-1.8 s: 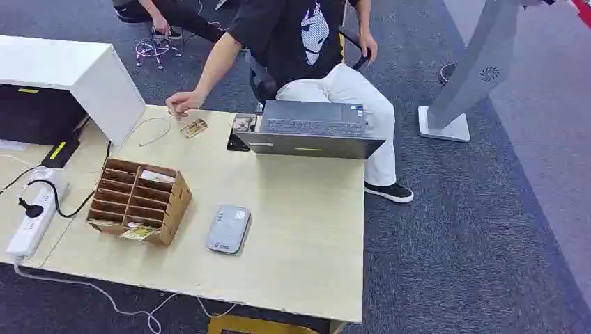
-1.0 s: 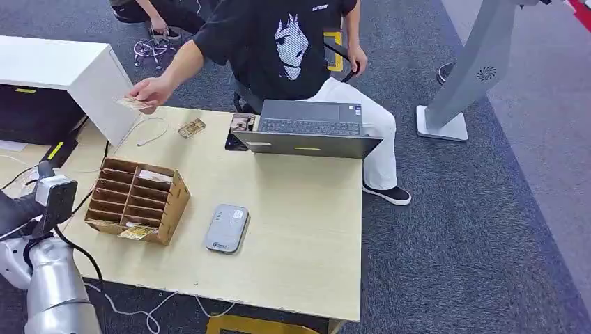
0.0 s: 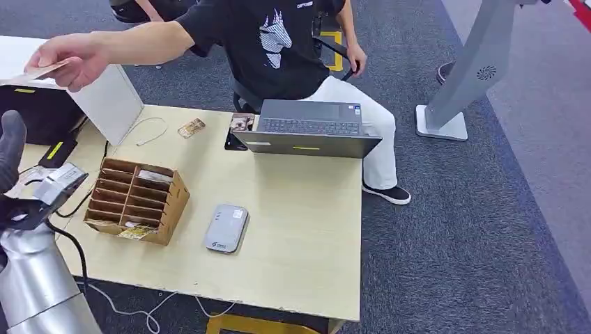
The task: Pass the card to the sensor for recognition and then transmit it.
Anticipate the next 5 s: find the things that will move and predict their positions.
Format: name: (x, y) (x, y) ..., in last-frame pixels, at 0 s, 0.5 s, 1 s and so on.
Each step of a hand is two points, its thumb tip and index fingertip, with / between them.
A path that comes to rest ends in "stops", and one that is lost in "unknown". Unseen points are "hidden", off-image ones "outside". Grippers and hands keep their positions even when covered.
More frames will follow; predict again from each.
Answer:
pale printed card: (37, 73) (31, 66) (33, 61) (56, 85) (49, 127) (42, 160) (66, 146) (64, 133) (59, 128) (56, 128) (69, 134)
robot hand: (12, 113)/(0, 120) (16, 103)/(0, 108) (24, 131)/(0, 132) (34, 163)/(0, 164) (45, 172)/(0, 169) (57, 172)/(0, 163) (70, 163)/(3, 137) (68, 145)/(42, 130) (64, 137)/(57, 128) (61, 137)/(55, 129) (75, 141)/(71, 133)
human hand on the left: (42, 65)/(26, 70) (36, 55)/(18, 60) (37, 49)/(17, 54) (58, 73)/(43, 78) (49, 114)/(36, 119) (40, 145)/(26, 152) (62, 125)/(43, 135) (64, 119)/(47, 124) (85, 105)/(75, 112) (227, 69)/(225, 76) (333, 84)/(333, 89)
human hand on the right: (354, 69)/(358, 75) (354, 69)/(358, 74) (351, 68)/(356, 74) (353, 68)/(357, 74) (353, 68)/(357, 74) (354, 69)/(358, 74) (357, 70)/(362, 74) (358, 69)/(362, 74) (358, 68)/(362, 74) (358, 67)/(362, 72) (359, 58)/(371, 59)

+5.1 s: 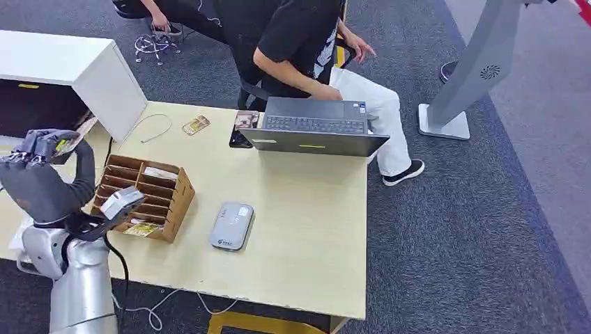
pale printed card: (74, 137) (124, 146) (154, 163) (174, 179) (180, 191) (188, 204) (193, 210) (196, 211) (200, 216) (205, 218) (210, 215)
robot hand: (80, 142)/(77, 135) (126, 153)/(124, 145) (154, 170)/(153, 162) (175, 184)/(174, 176) (184, 194)/(182, 187) (195, 204)/(193, 197) (202, 209)/(200, 202) (198, 212)/(197, 206) (199, 219)/(198, 213) (204, 220)/(202, 214) (209, 217)/(207, 210)
human hand on the left: (340, 95)/(339, 101) (356, 97)/(355, 103) (366, 106)/(366, 113) (373, 112)/(372, 119) (372, 114)/(371, 120) (370, 113)/(369, 120) (335, 82)/(337, 86) (256, 116)/(254, 122) (228, 176)/(225, 183) (232, 189)/(231, 196) (229, 184)/(227, 192)
human hand on the right: (359, 55)/(374, 55) outside outside (396, 41)/(398, 46) (394, 45)/(396, 51) (394, 50)/(396, 56) (396, 62)/(398, 69) (391, 75)/(395, 81) (382, 84)/(387, 88) (379, 87)/(384, 91) (378, 87)/(383, 91)

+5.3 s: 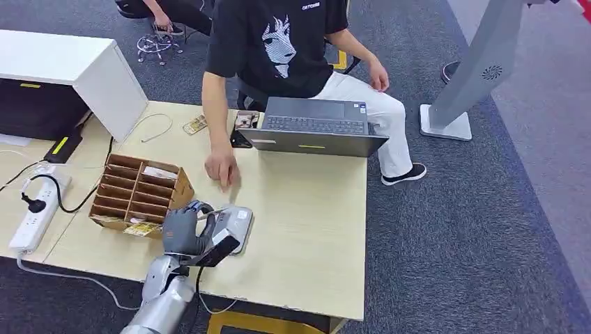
pale printed card: (212, 213) (205, 210) (167, 166) (155, 149) (140, 119) (137, 108) (140, 107) (153, 103) (175, 113) (188, 132) (187, 133)
robot hand: (211, 215)/(210, 209) (206, 212)/(204, 205) (166, 171)/(165, 164) (155, 155)/(153, 149) (138, 124)/(136, 116) (134, 113)/(132, 105) (136, 113)/(134, 105) (146, 119)/(120, 88) (162, 116)/(123, 57) (173, 98)/(148, 26) (171, 87)/(164, 8)
human hand on the left: (227, 182)/(224, 190) (226, 163)/(223, 170) (227, 165)/(226, 172) (222, 158)/(222, 166) (170, 117)/(175, 139) (148, 102)/(153, 124) (142, 102)/(147, 116) (149, 97)/(149, 106) (169, 105)/(164, 110) (187, 122)/(178, 126) (189, 125)/(179, 128)

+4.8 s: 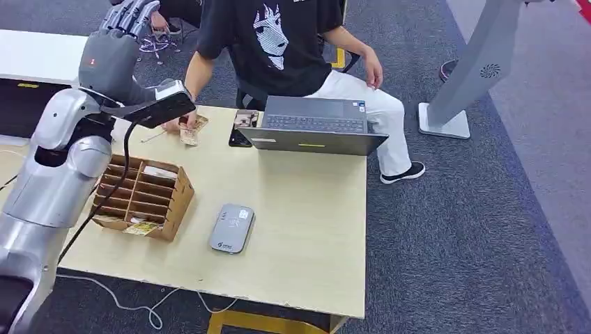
pale printed card: (188, 135) (183, 131) (189, 127) (193, 125) stops
robot hand: (173, 84)/(157, 3) (166, 93)/(177, 19) (133, 165)/(156, 98) (104, 219)/(133, 156) (94, 222)/(120, 161) (112, 196)/(130, 136) (136, 182)/(149, 125) (143, 179)/(158, 126) (140, 174)/(155, 125) (129, 168)/(144, 127) (120, 174)/(147, 132)
human hand on the left: (191, 125)/(180, 128) (185, 124)/(175, 128) (192, 114)/(182, 118) (200, 114)/(190, 125) (204, 115)/(192, 131) (203, 114)/(189, 130) stops

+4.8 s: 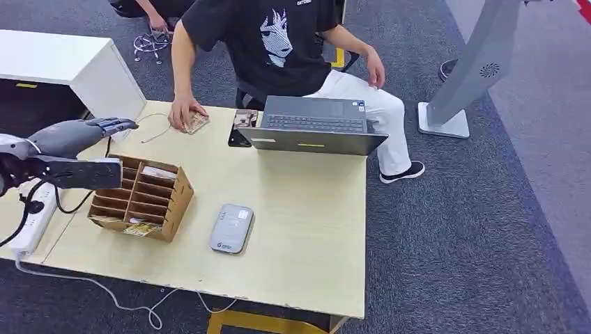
robot hand: (113, 164)/(138, 125) (130, 189)/(162, 143) (134, 213)/(170, 163) (117, 226)/(154, 177) (117, 212)/(146, 160) (132, 192)/(150, 138) (138, 194)/(155, 142) (144, 196)/(161, 146) (145, 197)/(162, 149) (146, 198)/(162, 151) (146, 198)/(162, 154)
human hand on the left: (206, 115)/(187, 128) (206, 115)/(187, 128) (207, 114)/(189, 127) (197, 113)/(184, 124) (174, 129)/(163, 135) (157, 156)/(141, 160) (141, 152)/(124, 153) (125, 148)/(107, 146) (121, 149)/(102, 147) (119, 150)/(101, 150) (117, 151)/(100, 152)

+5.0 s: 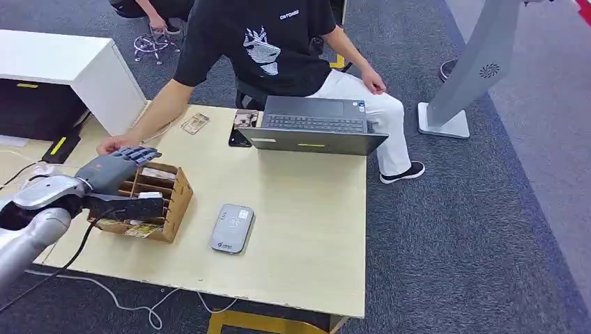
tan card: (160, 173) (160, 173) (161, 173) (163, 173) (167, 171) (170, 164) (170, 161) (163, 135) (156, 103) (144, 90) (135, 89)
robot hand: (146, 198)/(162, 154) (155, 194)/(170, 151) (164, 189)/(179, 148) (171, 186)/(187, 146) (173, 182)/(188, 149) (173, 166)/(177, 154) (173, 164)/(177, 151) (160, 135)/(163, 124) (151, 104)/(152, 94) (140, 93)/(140, 81) (133, 94)/(133, 82)
human hand on the left: (117, 151)/(100, 152) (118, 153)/(102, 156) (119, 155)/(104, 160) (120, 155)/(106, 163) (124, 153)/(112, 160) (127, 152)/(115, 160) (116, 147)/(106, 153) (121, 135)/(110, 139) (127, 104)/(115, 110) (121, 84)/(111, 92) (121, 79)/(111, 86)

